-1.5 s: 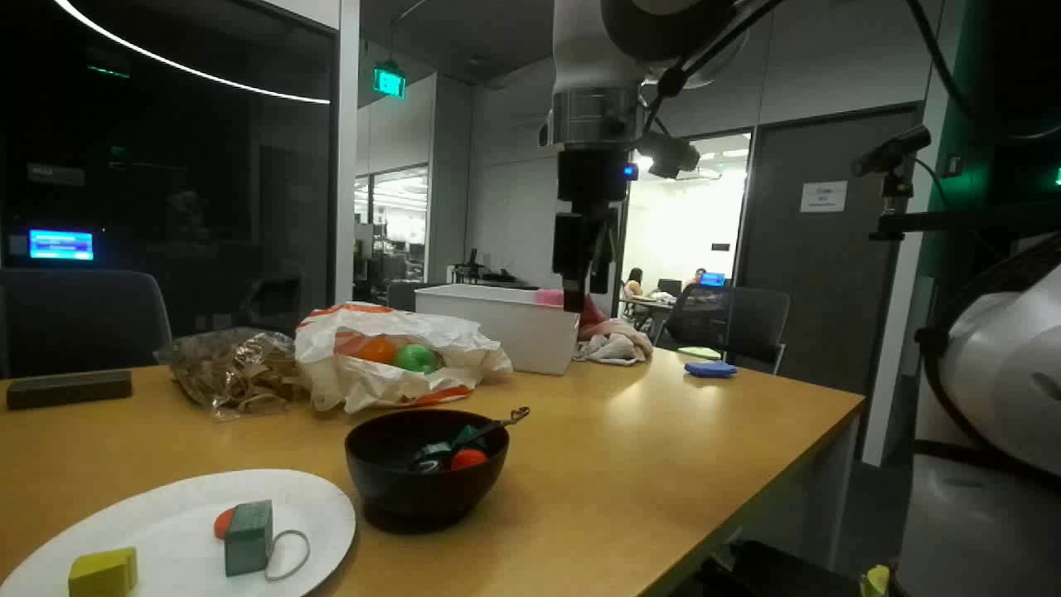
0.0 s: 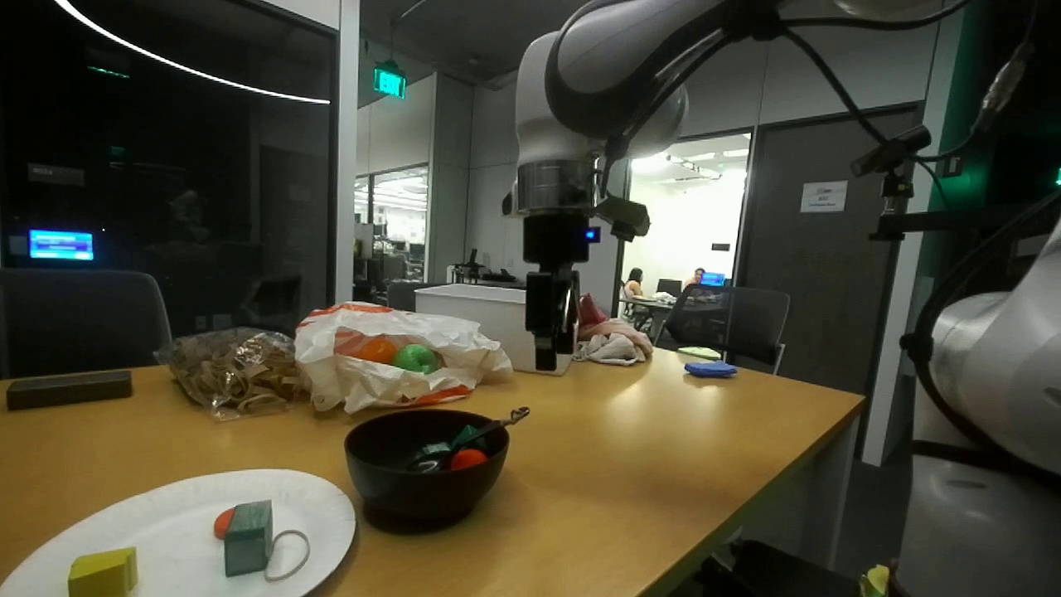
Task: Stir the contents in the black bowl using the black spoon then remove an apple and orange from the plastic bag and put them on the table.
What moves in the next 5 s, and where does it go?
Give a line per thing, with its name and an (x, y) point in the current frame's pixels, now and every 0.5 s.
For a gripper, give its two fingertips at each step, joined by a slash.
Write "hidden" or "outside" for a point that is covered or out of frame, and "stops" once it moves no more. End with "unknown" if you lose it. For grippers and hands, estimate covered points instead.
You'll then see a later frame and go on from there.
black spoon: (466, 441) (466, 441) (466, 441) (466, 441) (466, 443) (467, 437) (477, 418) (474, 427) (447, 401) (463, 374) (515, 389)
dark green block: (469, 441) (469, 441) (469, 441) (469, 441) (469, 441) (471, 443) (472, 446) (469, 449) (466, 447) (466, 450) (453, 458)
gripper: (565, 352)/(549, 369) (532, 382)/(521, 405) (527, 401)/(524, 423) (515, 404)/(520, 427) (516, 421)/(521, 434) (525, 418)/(530, 424) (527, 384)/(535, 391) (514, 383)/(525, 390) (465, 359)/(475, 368) (499, 332)/(508, 340) (556, 347)/(566, 353)

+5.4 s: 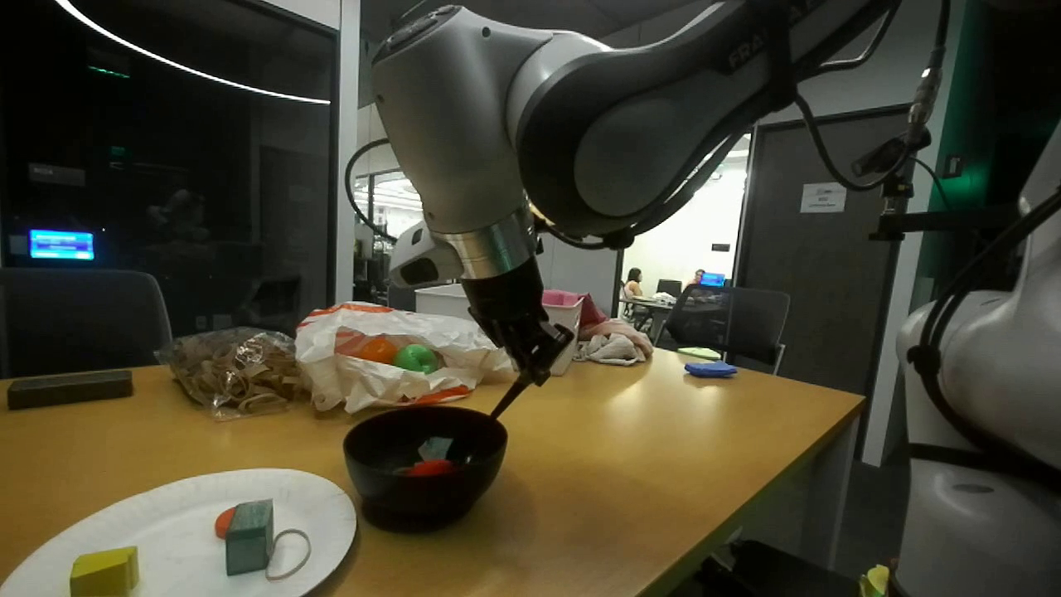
black spoon: (497, 413) (501, 404) (505, 395) (502, 418) (452, 420) (448, 404) (478, 419) (475, 434) (431, 404) (446, 394) (486, 412)
small red toy fruit: (431, 474) (424, 463) (418, 452) (423, 454) (421, 454) (423, 454) stops
dark green block: (409, 474) (437, 467) (465, 460) hidden hidden hidden hidden hidden hidden (395, 436) (390, 439)
grey-blue block: (434, 451) (441, 450) (447, 450) (458, 451) (459, 450) (459, 451) (464, 457) hidden hidden hidden hidden
gripper: (528, 370)/(539, 376) (490, 364)/(500, 372) (524, 348)/(534, 354) (537, 375)/(544, 378) (487, 382)/(494, 387) (485, 363)/(491, 368) (515, 376)/(522, 379) (511, 397)/(519, 400) (468, 367)/(474, 373) (482, 344)/(488, 349) (521, 374)/(527, 379)

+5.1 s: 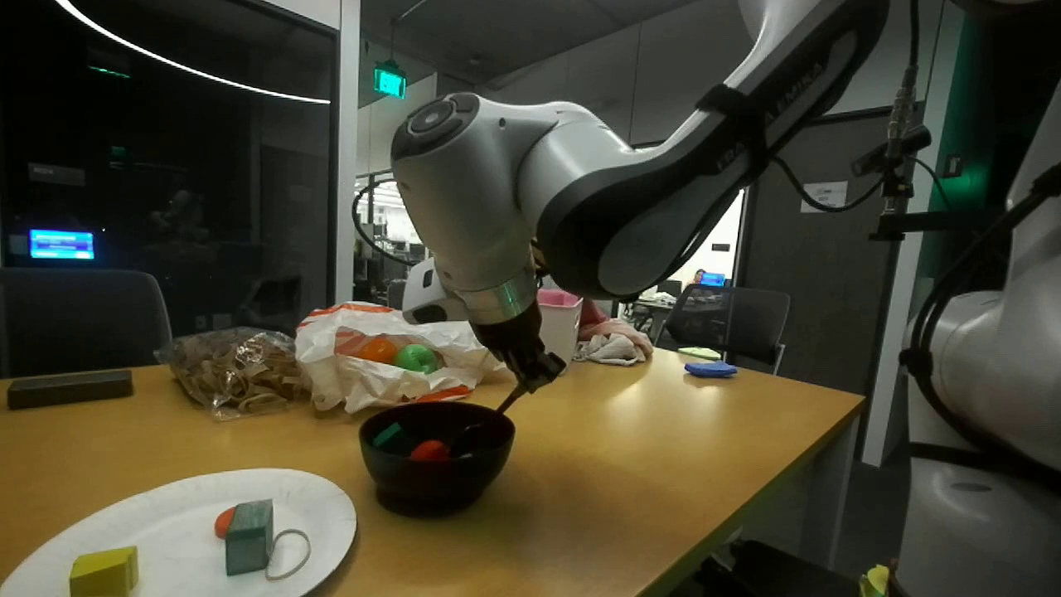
gripper: (525, 379)/(531, 384) (515, 379)/(538, 395) (468, 312)/(498, 352) (466, 295)/(489, 333) (418, 333)/(425, 374) (376, 309)/(350, 340) (406, 310)/(367, 332) (417, 323)/(374, 342) (418, 333)/(376, 353) (437, 344)/(394, 361) (436, 355)/(393, 366)

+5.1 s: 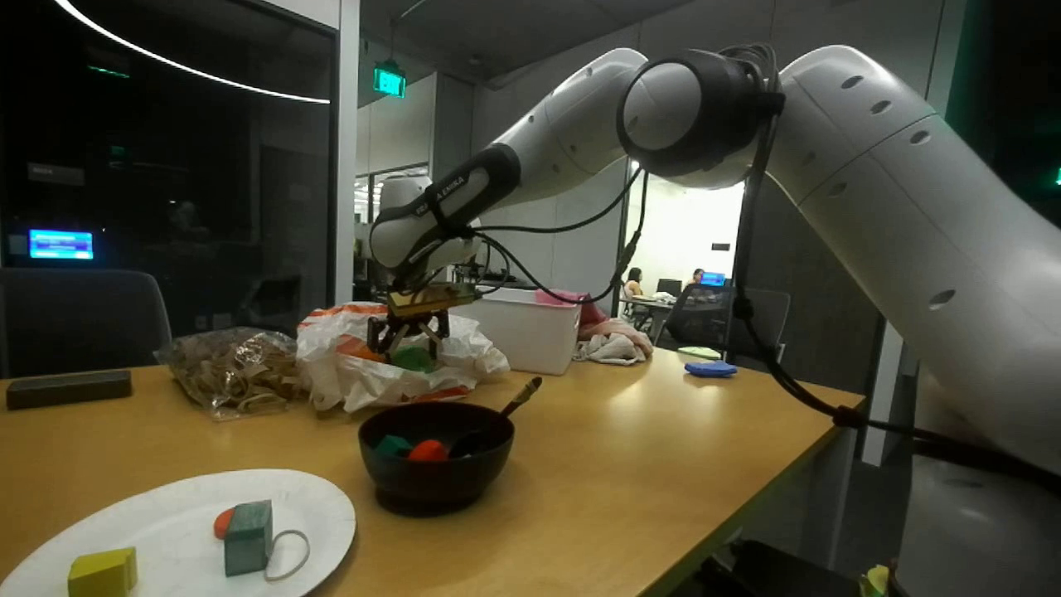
green apple: (413, 366) (410, 359) (413, 342) (387, 332) (350, 358) (318, 396) (317, 422) stops
gripper: (433, 357)/(391, 368) (431, 354)/(392, 364) (436, 333)/(396, 345) (410, 320)/(370, 329) (378, 349)/(349, 360) (337, 391)/(312, 402) (337, 413)/(316, 427) (328, 388)/(303, 397) (351, 325)/(318, 333) (411, 340)/(374, 353) (406, 351)/(364, 363)

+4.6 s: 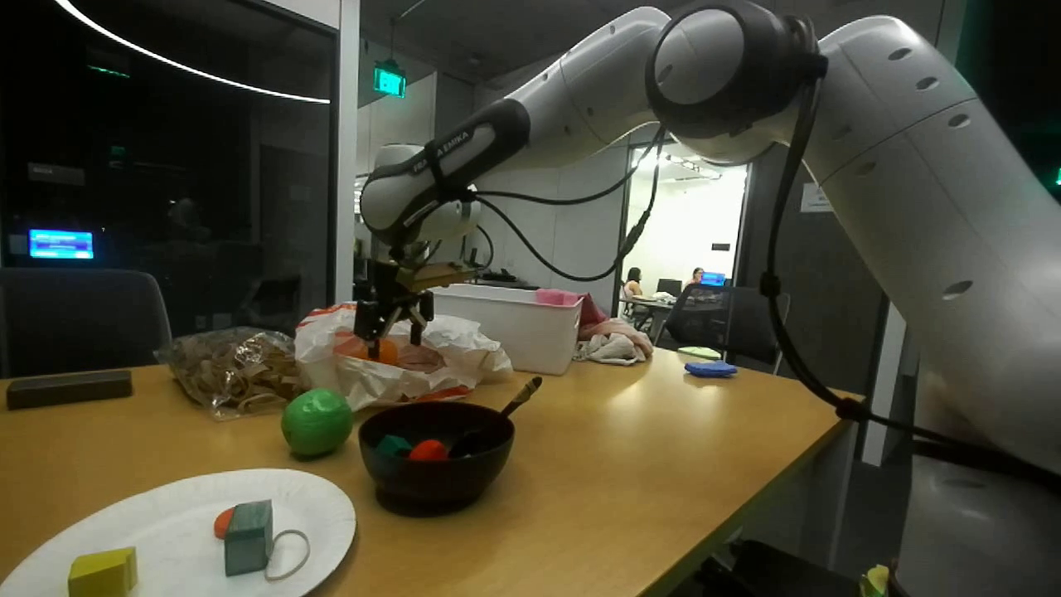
green apple: (317, 423) (317, 423) (317, 423) (317, 423) (317, 423) (317, 423) (317, 423) (317, 423) (317, 423) (329, 424) (348, 426)
orange: (378, 355) (381, 355) (384, 355) (385, 352) (386, 349) (380, 340) (371, 329) (362, 317) (308, 348) (275, 392) (278, 416)
gripper: (416, 345)/(378, 359) (402, 350)/(360, 361) (406, 348)/(365, 357) (399, 354)/(363, 360) (404, 351)/(369, 358) (406, 334)/(369, 345) (429, 322)/(392, 336) (394, 309)/(360, 320) (330, 335)/(302, 349) (286, 390)/(262, 403) (302, 406)/(283, 415)

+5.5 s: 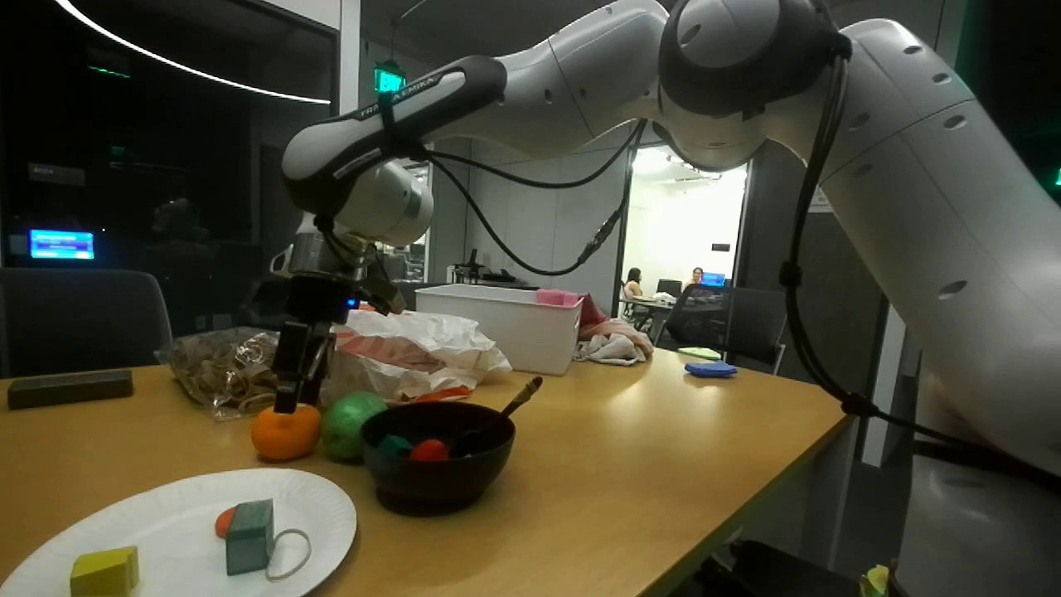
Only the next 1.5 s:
gripper: (311, 407)/(290, 414) (318, 351)/(293, 361) (356, 303)/(328, 326) (417, 290)/(389, 318)

